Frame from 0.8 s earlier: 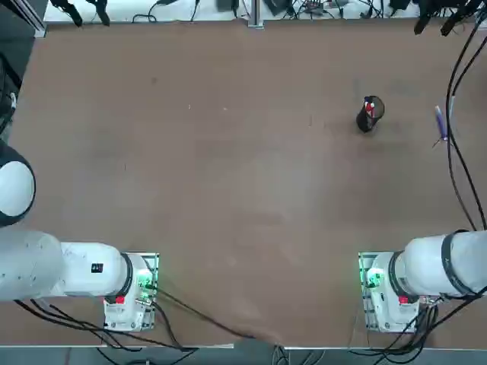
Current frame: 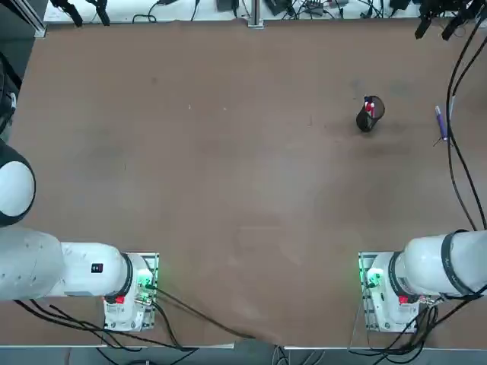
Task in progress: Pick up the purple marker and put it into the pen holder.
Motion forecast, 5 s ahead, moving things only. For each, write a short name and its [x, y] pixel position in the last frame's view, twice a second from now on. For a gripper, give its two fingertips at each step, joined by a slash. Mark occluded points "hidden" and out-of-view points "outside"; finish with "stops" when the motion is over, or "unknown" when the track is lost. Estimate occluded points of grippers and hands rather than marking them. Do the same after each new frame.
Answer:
purple marker: [441, 123] [441, 123] [441, 123] [441, 123] [441, 123] [441, 123] [441, 123] [441, 123] [441, 111] [442, 99] [441, 89]
right gripper: [418, 38]/[445, 40] [426, 59]/[451, 61] [433, 80]/[457, 83] [437, 98]/[458, 101] [427, 105]/[446, 108] [426, 109]/[442, 111] [427, 111]/[442, 113] [429, 113]/[441, 116] [432, 101]/[443, 103] [436, 88]/[444, 91] [438, 78]/[445, 80]

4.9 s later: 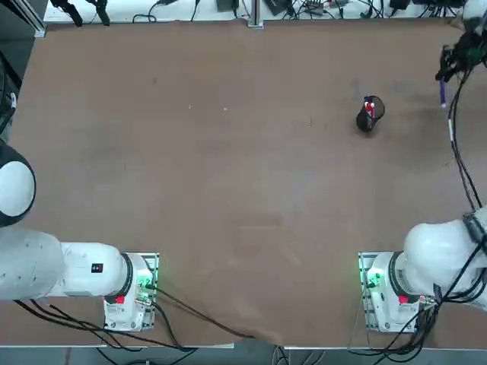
purple marker: [443, 90] [436, 85] [428, 81] [418, 81] [404, 86] [392, 91] [387, 98] [377, 108] [370, 113] stops
right gripper: [438, 79]/[445, 81] [436, 74]/[443, 76] [434, 69]/[441, 71] [425, 70]/[432, 72] [410, 77]/[416, 80] [398, 83]/[404, 87] [393, 89]/[400, 92] [385, 92]/[397, 96] [382, 84]/[400, 90] [388, 71]/[408, 78] [395, 65]/[416, 71]

